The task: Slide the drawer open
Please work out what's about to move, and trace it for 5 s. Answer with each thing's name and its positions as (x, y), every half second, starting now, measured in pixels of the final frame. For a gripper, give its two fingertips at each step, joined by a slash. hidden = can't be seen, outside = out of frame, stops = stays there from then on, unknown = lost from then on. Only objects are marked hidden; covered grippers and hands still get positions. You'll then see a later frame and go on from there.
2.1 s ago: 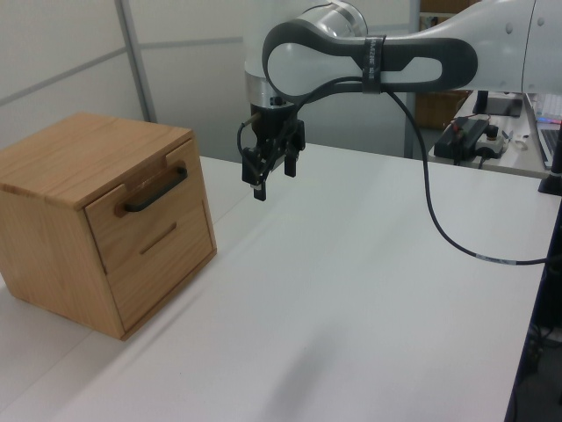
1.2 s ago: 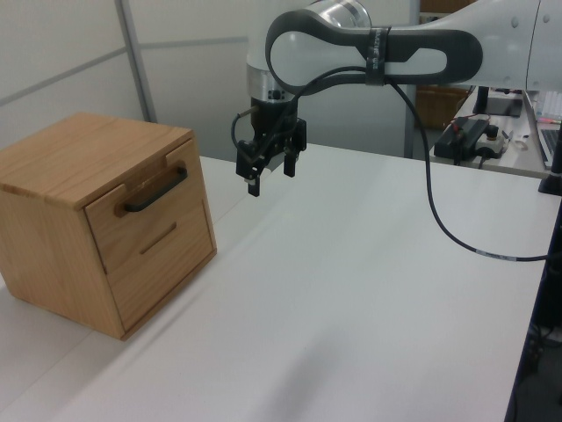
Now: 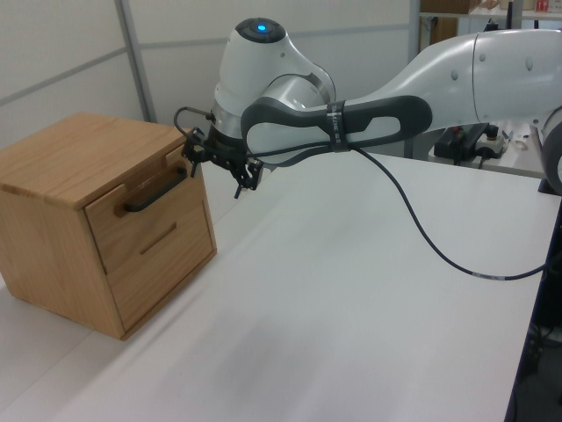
wooden drawer with black handle: (111, 193) (111, 193) (111, 193) (111, 193) (114, 194) (118, 195) (130, 199) (146, 204) (162, 209) (180, 215) (197, 220)
gripper: (237, 195)/(197, 175) (213, 194)/(176, 171) (192, 204)/(157, 183) (172, 207)/(155, 196) (166, 209)/(164, 208) (168, 211)/(166, 209) (177, 217)/(175, 215) (197, 221)/(195, 220) (218, 224)/(215, 223) (239, 228)/(236, 226) (260, 234)/(257, 233)

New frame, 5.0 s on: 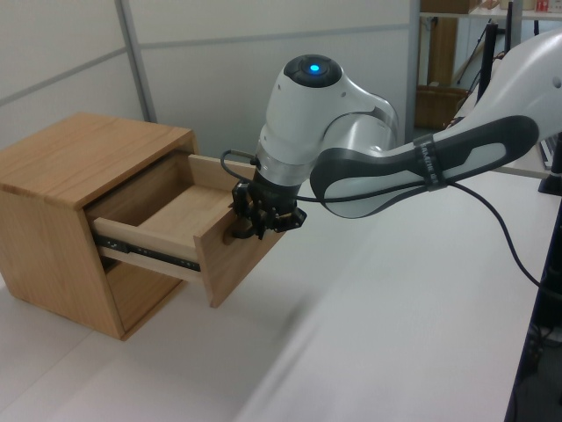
gripper: (260, 234)/(257, 233) (270, 241)/(259, 237) (292, 237)/(254, 220) (300, 228)/(250, 211) (313, 216)/(263, 223) (331, 190)/(298, 212) (334, 184)/(306, 206) (335, 183)/(307, 205) (337, 183)/(310, 205) (338, 174)/(310, 196) (337, 173)/(309, 194)

